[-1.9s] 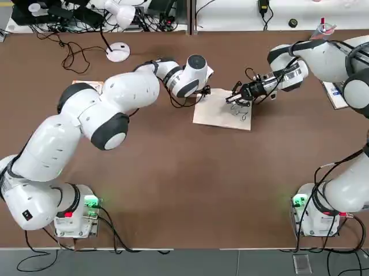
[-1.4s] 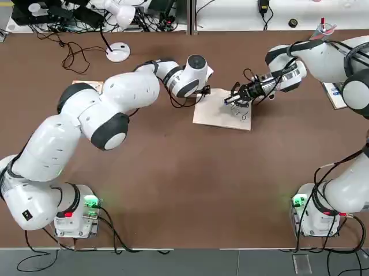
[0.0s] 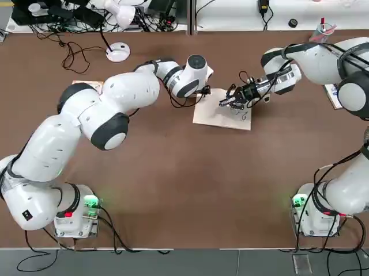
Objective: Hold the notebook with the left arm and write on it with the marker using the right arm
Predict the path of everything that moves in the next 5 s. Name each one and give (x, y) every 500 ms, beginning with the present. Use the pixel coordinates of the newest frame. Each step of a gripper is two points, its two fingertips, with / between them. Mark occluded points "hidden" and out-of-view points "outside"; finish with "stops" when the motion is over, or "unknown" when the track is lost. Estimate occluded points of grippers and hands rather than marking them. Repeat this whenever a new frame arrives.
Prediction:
white marker pen: (227, 102) (225, 102) (225, 103) (228, 99) (233, 96) (243, 94) (259, 94) (275, 92) (289, 87) (300, 80) (305, 75)
right gripper: (220, 102)/(224, 106) (218, 103)/(222, 106) (218, 103)/(222, 106) (222, 100)/(225, 104) (227, 96)/(230, 100) (239, 93)/(242, 97) (257, 92)/(260, 95) (273, 90)/(277, 93) (287, 87)/(292, 88) (298, 81)/(303, 80) (303, 77)/(308, 75)

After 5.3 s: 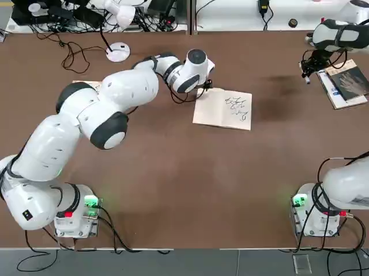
white marker pen: (304, 73) (302, 75) (300, 77) (302, 78) (304, 80) stops
left gripper: (207, 89)/(202, 88) (195, 68)/(191, 65) (184, 47)/(179, 43) (162, 36)/(156, 32) (139, 28)/(131, 24) (111, 28)/(100, 25) (83, 29)/(70, 26) (65, 31)/(48, 28) (64, 35)/(43, 32) (69, 37)/(45, 38) (70, 40)/(45, 40)
right gripper: (302, 76)/(307, 74) (300, 78)/(305, 76) (298, 80)/(303, 78) (298, 81)/(306, 79) (298, 81)/(309, 80) (296, 79)/(309, 78) (295, 76)/(310, 76) (288, 68)/(306, 69) (285, 55)/(305, 56) (299, 35)/(322, 36) (314, 20)/(341, 21)

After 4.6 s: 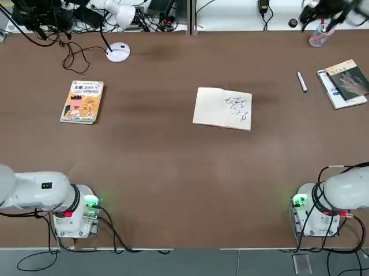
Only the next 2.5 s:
right gripper: (302, 31)/(326, 32) (317, 17)/(345, 18) (324, 8)/(355, 10) (322, 9)/(352, 11) (320, 10)/(349, 12) (319, 8)/(348, 10)

